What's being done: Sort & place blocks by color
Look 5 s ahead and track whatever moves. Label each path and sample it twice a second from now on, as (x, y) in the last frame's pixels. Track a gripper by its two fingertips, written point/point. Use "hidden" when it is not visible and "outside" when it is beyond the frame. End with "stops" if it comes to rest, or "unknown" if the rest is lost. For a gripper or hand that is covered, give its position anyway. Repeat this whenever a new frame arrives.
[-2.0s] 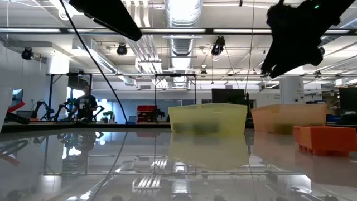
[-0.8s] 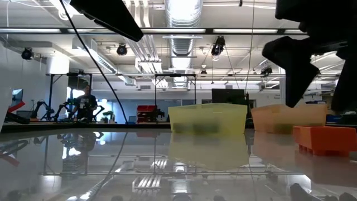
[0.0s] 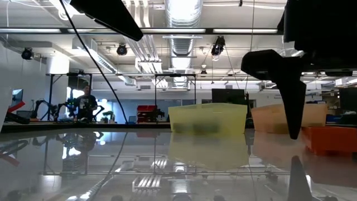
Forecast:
red toy block: (332, 140) (291, 116) (256, 64) (220, 11) (220, 11) (221, 7) hidden hidden hidden hidden hidden
robot's left gripper: (139, 39)/(142, 37) (162, 10)/(165, 2) outside outside outside outside (150, 10)/outside outside outside outside outside
robot's right gripper: (348, 153)/(294, 140) (305, 128)/(286, 122) (223, 40)/(222, 41) (211, 1)/(210, 6) outside/(209, 4) outside/(209, 6) outside outside outside outside/(231, 4) (254, 13)/(243, 27)

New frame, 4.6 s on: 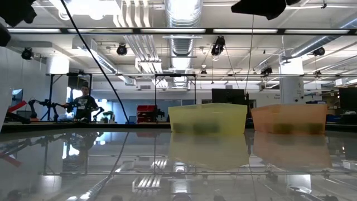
robot's left gripper: outside (28, 3)/outside (129, 22)/(129, 22) (119, 43)/(119, 43) (102, 37)/(102, 37) (100, 40)/(100, 40) (102, 57)/(102, 57) (102, 84)/(102, 84) (97, 111)/(97, 111) (89, 134)/(88, 134) (92, 133)/(92, 133)
robot's right gripper: outside/(232, 8) (261, 13)/(246, 29) (284, 13)/(264, 29) (289, 18)/(276, 28) (295, 24)/(283, 31) (291, 32)/(280, 39) (290, 36)/(279, 43) stops

